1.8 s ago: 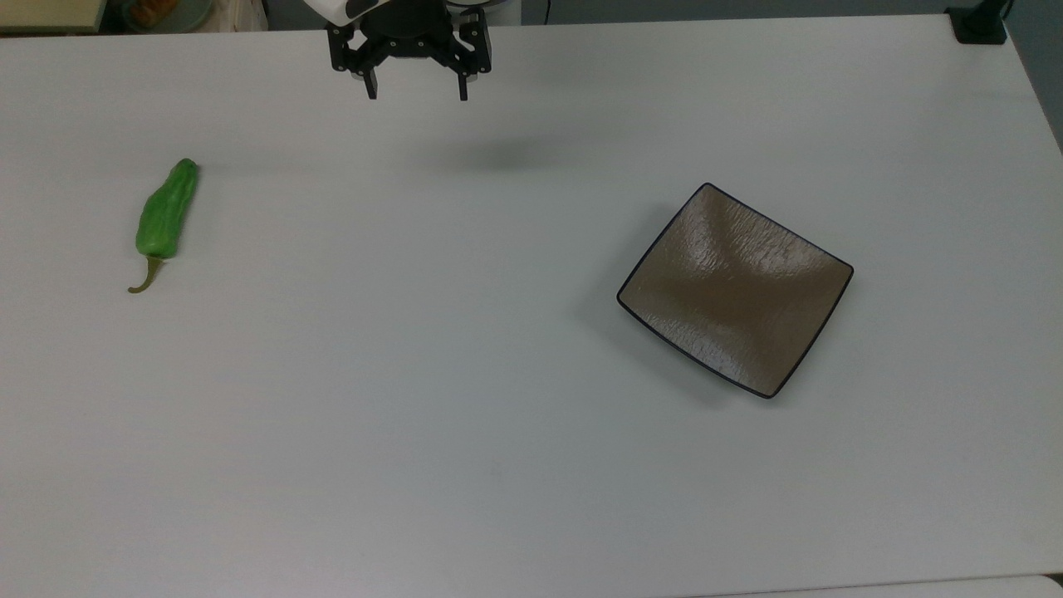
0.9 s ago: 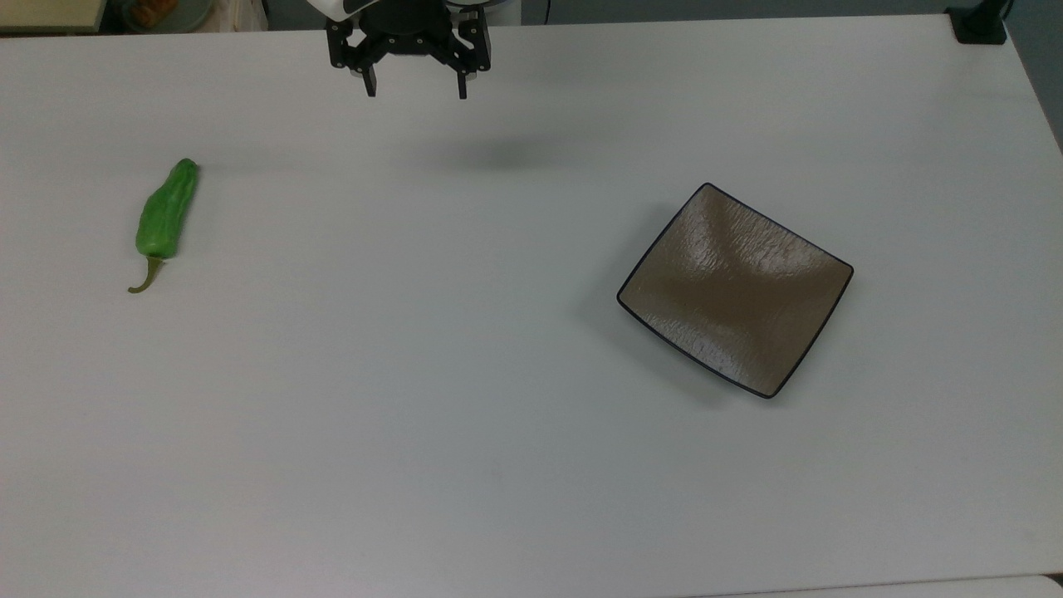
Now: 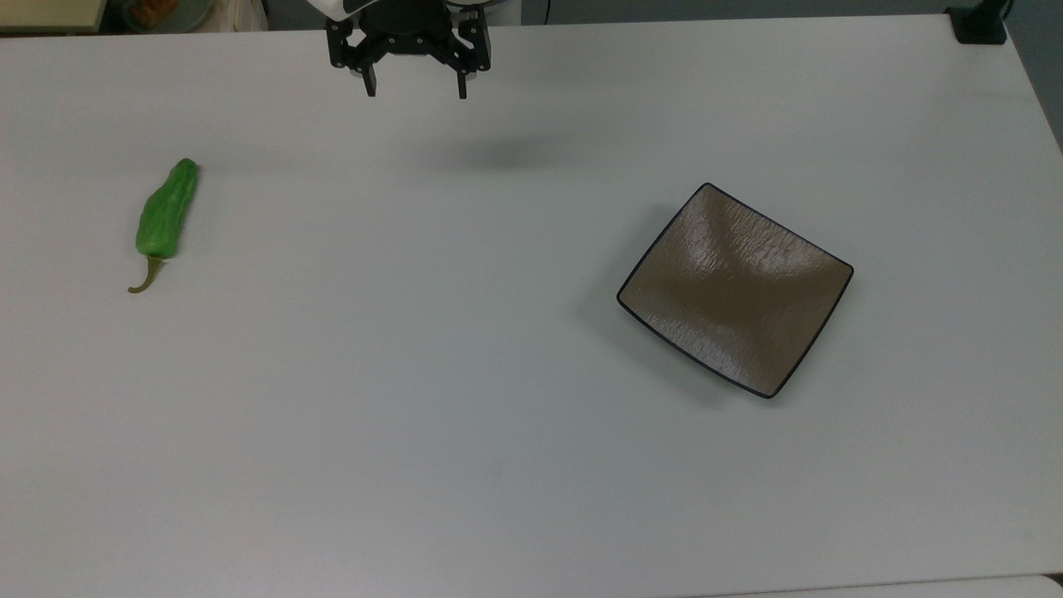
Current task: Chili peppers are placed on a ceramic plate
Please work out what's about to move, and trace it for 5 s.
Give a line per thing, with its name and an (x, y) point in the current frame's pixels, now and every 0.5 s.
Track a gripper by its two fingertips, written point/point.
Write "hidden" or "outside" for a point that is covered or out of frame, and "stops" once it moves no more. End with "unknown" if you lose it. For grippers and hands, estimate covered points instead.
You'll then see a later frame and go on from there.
gripper: (377, 91)/(461, 93) (333, 90)/(418, 97) (247, 92)/(334, 102) (178, 109)/(263, 123) (145, 150)/(227, 166) (130, 172)/(208, 188) (116, 181)/(191, 197) (120, 194)/(193, 208) (139, 206)/(172, 213) (140, 208)/(173, 214) (148, 215)/(183, 221)

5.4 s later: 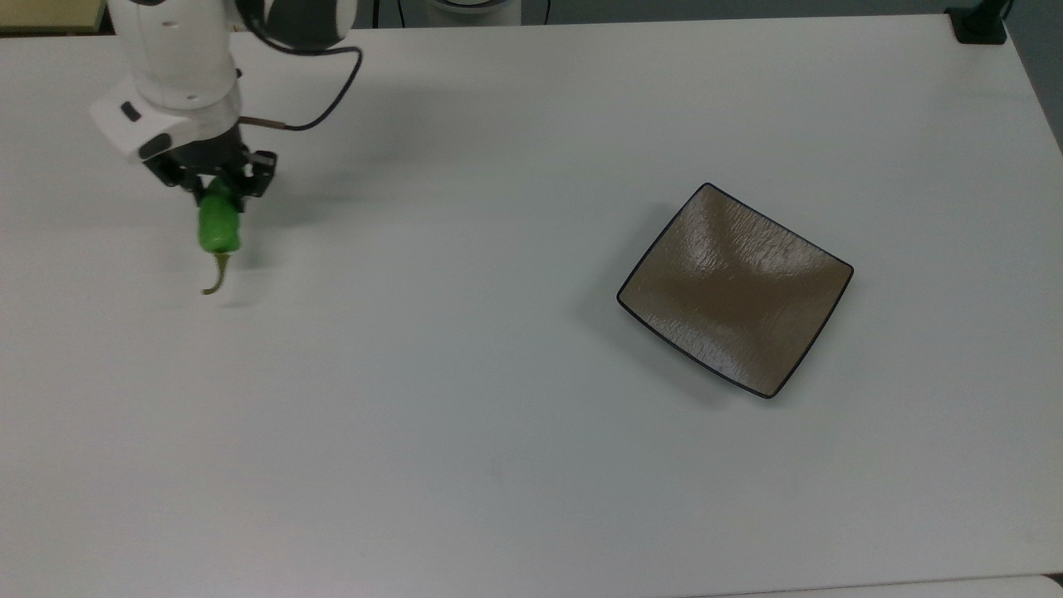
green chili pepper: (223, 211) (334, 210) (458, 216) (582, 236) (682, 279) (729, 303) (731, 314) stops
gripper: (204, 202)/(239, 206) (316, 199)/(350, 202) (442, 210)/(478, 212) (571, 226)/(608, 226) (680, 278)/(716, 279) (727, 290)/(774, 290) (711, 286)/(791, 284) (659, 235)/(736, 222) (552, 167)/(628, 155) (441, 101)/(525, 104) (413, 82)/(499, 88)

